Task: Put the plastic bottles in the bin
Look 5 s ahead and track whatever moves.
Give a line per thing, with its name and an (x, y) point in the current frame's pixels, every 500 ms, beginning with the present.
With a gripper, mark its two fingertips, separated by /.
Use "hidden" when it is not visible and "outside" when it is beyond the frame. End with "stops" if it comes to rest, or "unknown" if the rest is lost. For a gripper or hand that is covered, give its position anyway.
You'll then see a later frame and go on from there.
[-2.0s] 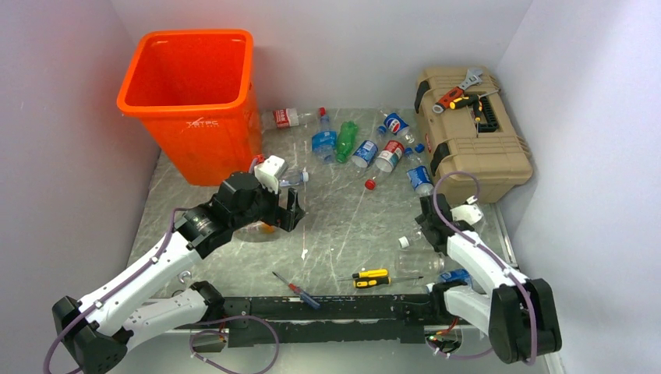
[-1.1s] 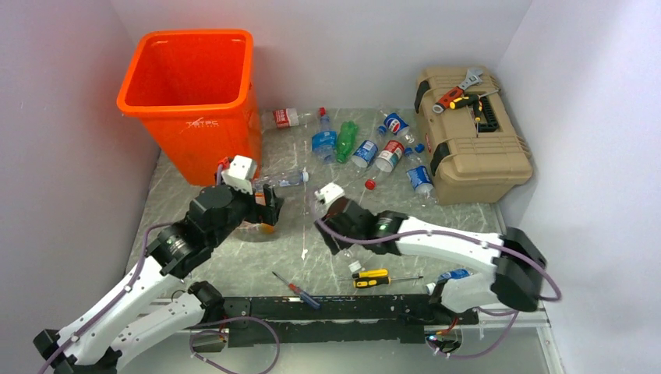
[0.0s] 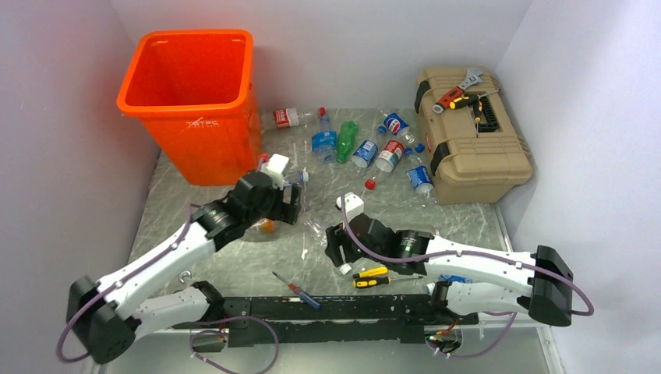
clear bottle with white cap: (328, 245) (329, 251) (333, 248) (326, 241) (322, 243) (323, 238) (326, 232) (335, 216) (337, 210) stops
robot's left gripper: (271, 196)/(299, 206) (308, 196)/(320, 201) (305, 221)/(310, 222) (300, 215)/(305, 216) (240, 179)/(272, 180) (235, 188)/(267, 189) (237, 188)/(268, 190) (244, 187)/(274, 190) (304, 173)/(320, 186) (323, 180)/(333, 190) (330, 188)/(333, 191)
robot's right gripper: (326, 251)/(343, 241) (326, 268)/(333, 264) (340, 246)/(353, 244) (331, 230)/(354, 231) (317, 229)/(346, 234) (318, 244)/(347, 247) (323, 252)/(342, 251) (325, 237)/(339, 231) (323, 229)/(334, 219) (315, 233)/(326, 221) (314, 234)/(325, 221)

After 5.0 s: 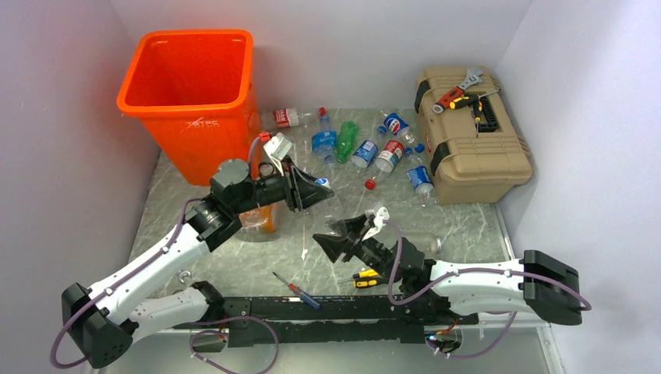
clear bottle with white cap: (332, 210) (298, 195) (244, 104) hidden hidden hidden (184, 91) hidden (203, 101) hidden hidden
robot's left gripper: (330, 188)/(333, 192) (301, 166)/(308, 172) (236, 71)/(250, 77) (172, 25)/(186, 25) (147, 75)/(158, 72) (186, 88)/(195, 85) (151, 68)/(163, 65) (143, 88)/(180, 77) (192, 66)/(232, 72) (283, 171)/(307, 188) (282, 188)/(306, 200)
robot's right gripper: (313, 234)/(325, 221) (315, 219)/(341, 203) (348, 223)/(375, 213) (340, 234)/(367, 224) (340, 239)/(367, 228) (343, 238)/(370, 228) (343, 238)/(370, 229) (343, 238)/(371, 228) (339, 237)/(368, 227) (362, 214)/(392, 216) (383, 195)/(407, 208)

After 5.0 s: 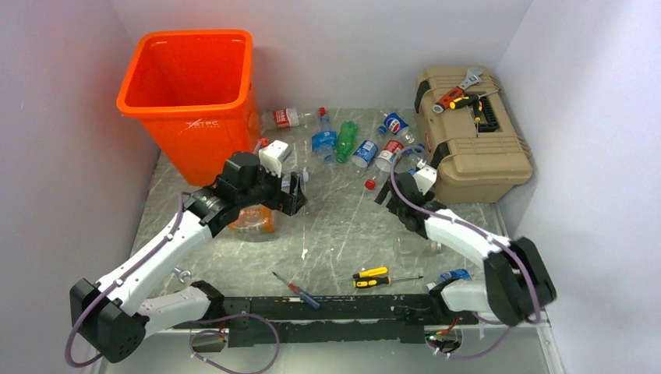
bottle with red cap and red-white label: (386, 161) (388, 159) (388, 157) (391, 160) (371, 168) (343, 199) (336, 219) (335, 216) (335, 217) (337, 216) (340, 206)
robot's left gripper: (281, 188)/(306, 200) (275, 186)/(301, 198) (275, 187)/(301, 198) (274, 186)/(300, 197) (265, 184)/(293, 195) (290, 189)/(303, 223) (313, 186)/(307, 217) (328, 201)/(316, 230) (329, 205)/(322, 223) (329, 203)/(326, 222) (334, 210)/(339, 229)
robot's right gripper: (382, 195)/(407, 208) (372, 177)/(394, 192) (371, 171)/(392, 185) (378, 180)/(390, 187) (347, 194)/(359, 192) (346, 232)/(358, 227) (355, 246)/(366, 240) (351, 240)/(362, 233) (353, 243)/(364, 235) (351, 229)/(374, 212) (398, 202)/(420, 180)

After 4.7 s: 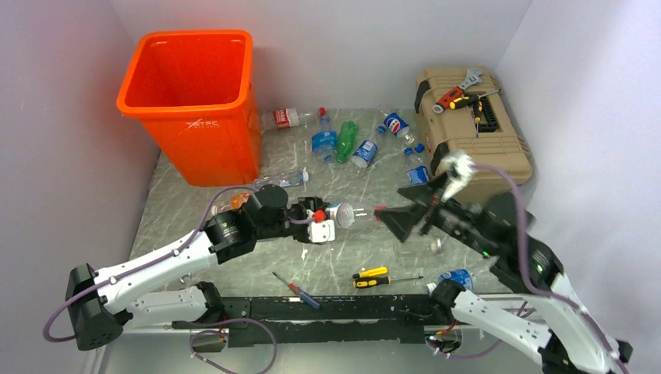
bottle with red cap and red-white label: (339, 215) (342, 196) (343, 190) (349, 194) (353, 200) (349, 208) (347, 209) (346, 209) (342, 210) (303, 159) (243, 68)
robot's left gripper: (329, 206)/(330, 226) (336, 205)/(343, 224) (345, 206)/(349, 222) (342, 201)/(349, 224) (313, 159)/(332, 183) (351, 168)/(370, 186) (351, 169)/(366, 183) (349, 168)/(362, 181) (353, 172)/(359, 178) (317, 130)/(327, 138) (232, 30)/(250, 38)
robot's right gripper: (374, 208)/(397, 188) (386, 202)/(406, 182) (347, 199)/(359, 177) (332, 194)/(337, 183) (343, 202)/(352, 190) (336, 210)/(345, 198) (334, 210)/(344, 198) (332, 211)/(342, 198) (331, 213)/(344, 196) (344, 206)/(363, 187) (350, 224)/(374, 213)

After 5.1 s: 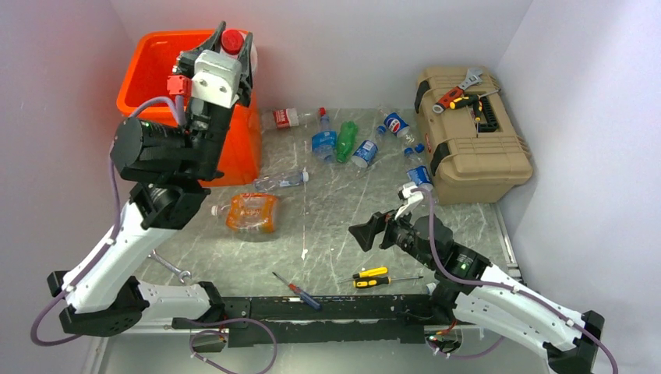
bottle with red cap and red-white label: (238, 59) hidden (209, 79) (215, 91) hidden hidden hidden hidden hidden hidden hidden
robot's left gripper: (229, 23)/(248, 31) outside (186, 41)/(198, 39) (200, 72)/(210, 70) (179, 67)/(211, 57) (228, 57)/(269, 68) (264, 188)/(292, 200) (261, 194)/(289, 203) stops
robot's right gripper: (350, 226)/(374, 216) (351, 232)/(373, 222) (357, 232)/(379, 222) (356, 234)/(379, 224) (357, 235)/(379, 225) (353, 229)/(378, 219) (344, 234)/(371, 226) (392, 204)/(421, 220) (408, 234)/(425, 263) (416, 233)/(427, 264) (409, 229)/(421, 256)

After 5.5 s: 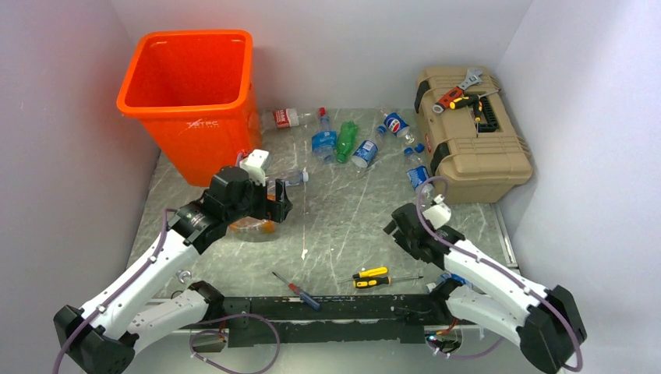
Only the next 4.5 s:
clear jar with silver lid: (407, 236) (357, 214) (341, 220) (342, 226) (332, 220) (323, 215) (315, 208) (311, 201) (262, 110) (205, 63)
robot's left gripper: (263, 197)/(291, 205) (252, 193)/(281, 199) (254, 196)/(284, 202) (264, 194)/(292, 200) (298, 188)/(313, 194) (310, 197)/(322, 206) (315, 200)/(325, 210) (313, 197)/(324, 209) (251, 92)/(282, 106) (163, 44)/(196, 38)
robot's right gripper: (389, 226)/(407, 242) (342, 235)/(364, 228) (340, 247)/(360, 236) (330, 241)/(349, 227) (309, 235)/(326, 216) (308, 228)/(325, 211) (304, 229)/(322, 211) (298, 228)/(322, 206) (336, 220)/(362, 207) (343, 229)/(371, 219)

